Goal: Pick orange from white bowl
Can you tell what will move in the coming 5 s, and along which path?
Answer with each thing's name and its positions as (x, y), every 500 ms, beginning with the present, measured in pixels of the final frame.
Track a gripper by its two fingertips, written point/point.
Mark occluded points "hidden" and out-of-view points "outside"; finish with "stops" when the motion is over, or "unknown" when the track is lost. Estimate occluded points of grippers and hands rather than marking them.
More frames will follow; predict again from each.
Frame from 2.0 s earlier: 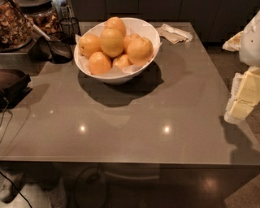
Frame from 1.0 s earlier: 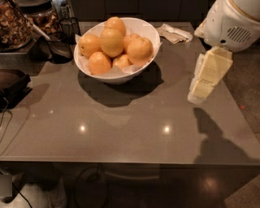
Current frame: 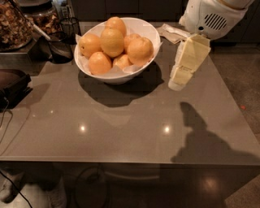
robot gripper with pale yellow fingers: (174, 87)/(180, 22) (163, 81)/(173, 21) (152, 74)/(166, 19) (139, 68)/(155, 18) (120, 63)/(138, 18) (110, 59)/(127, 16) (107, 55)/(124, 15) (105, 51)/(123, 13) (106, 52)/(124, 15) (108, 53)/(124, 17) (107, 53)/(123, 18)

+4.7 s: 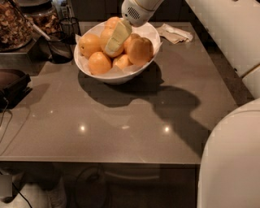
yellowish orange: (112, 42) (112, 42) (112, 42) (112, 42) (112, 42) (112, 42) (111, 42) (108, 40) (105, 38) (103, 37) (106, 39)
robot gripper with pale yellow fingers: (108, 53)/(125, 18) (106, 53)/(122, 19) (105, 54)/(119, 20) (103, 54)/(117, 21) (103, 54)/(115, 23) (104, 54)/(114, 28) (103, 52)/(112, 30) (101, 50)/(110, 29) (97, 49)/(106, 26) (95, 49)/(105, 25) (97, 52)/(108, 25)

